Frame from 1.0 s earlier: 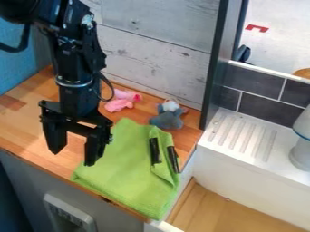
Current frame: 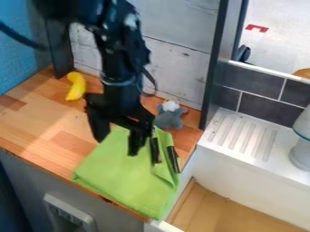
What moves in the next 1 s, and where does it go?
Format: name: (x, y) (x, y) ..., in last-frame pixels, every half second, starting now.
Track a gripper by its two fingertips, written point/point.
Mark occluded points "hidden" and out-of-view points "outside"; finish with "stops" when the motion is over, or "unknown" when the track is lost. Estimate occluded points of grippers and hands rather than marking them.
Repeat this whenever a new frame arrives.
black robot gripper: (100, 142)/(132, 155) (112, 157)/(143, 170) (108, 176)/(138, 189)

